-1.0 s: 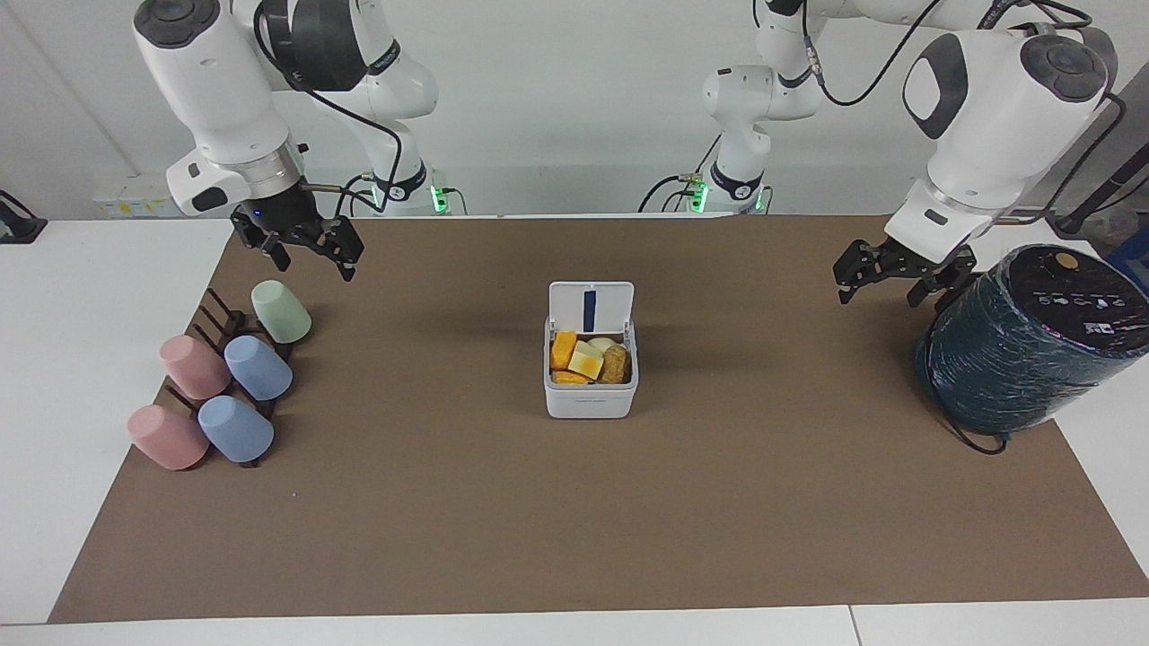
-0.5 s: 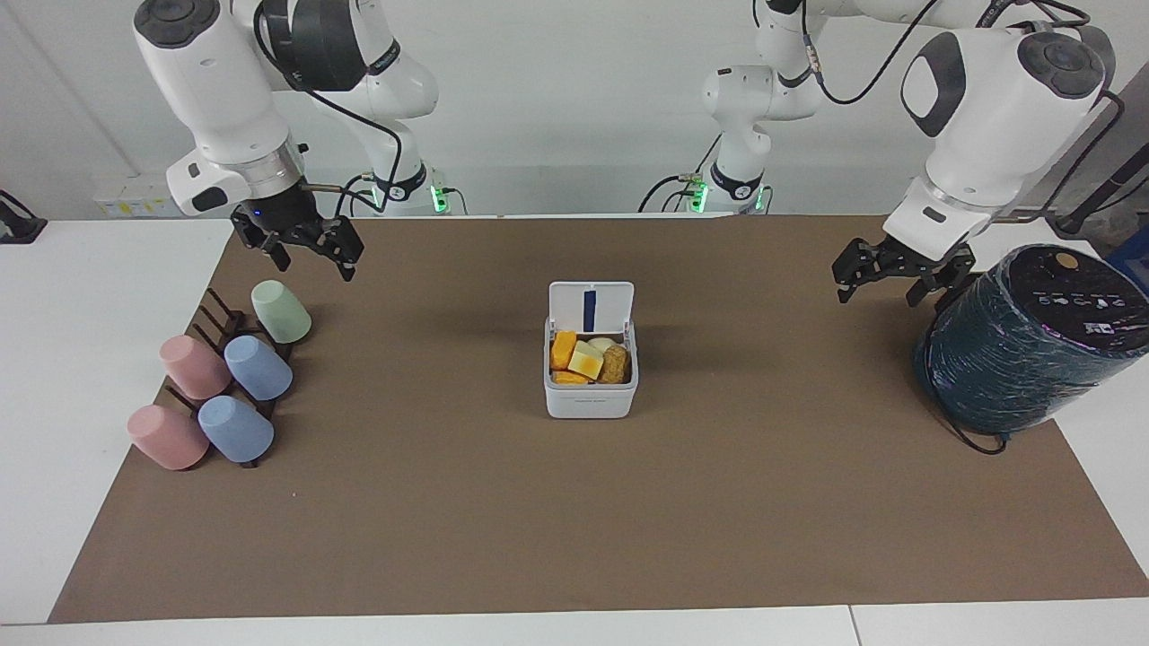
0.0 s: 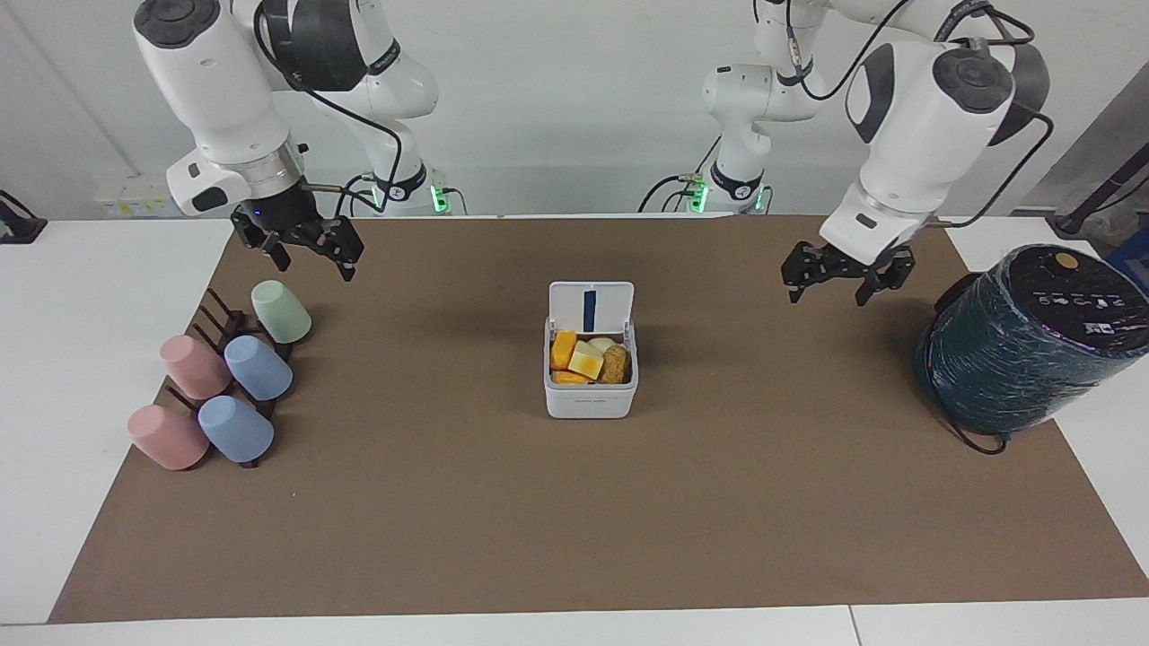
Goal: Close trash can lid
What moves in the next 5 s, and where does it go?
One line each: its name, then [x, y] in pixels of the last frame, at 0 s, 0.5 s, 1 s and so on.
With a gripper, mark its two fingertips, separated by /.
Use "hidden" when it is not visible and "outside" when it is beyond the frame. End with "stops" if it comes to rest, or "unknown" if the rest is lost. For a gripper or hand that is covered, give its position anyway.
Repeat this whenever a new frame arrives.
white trash can lid: [591, 307] [591, 307] [591, 307] [591, 307] [591, 311] [591, 320] [591, 336] [591, 348] stops
robot's left gripper: [795, 299]/[857, 301] [715, 282]/[758, 285] [654, 271]/[685, 272] [612, 273]/[629, 274] [596, 295]/[603, 295] [595, 319]/[596, 319] [591, 334]/[592, 334] [581, 361]/[581, 361] [580, 370]/[581, 370] [607, 370]/[607, 370] [737, 356]/[738, 356]

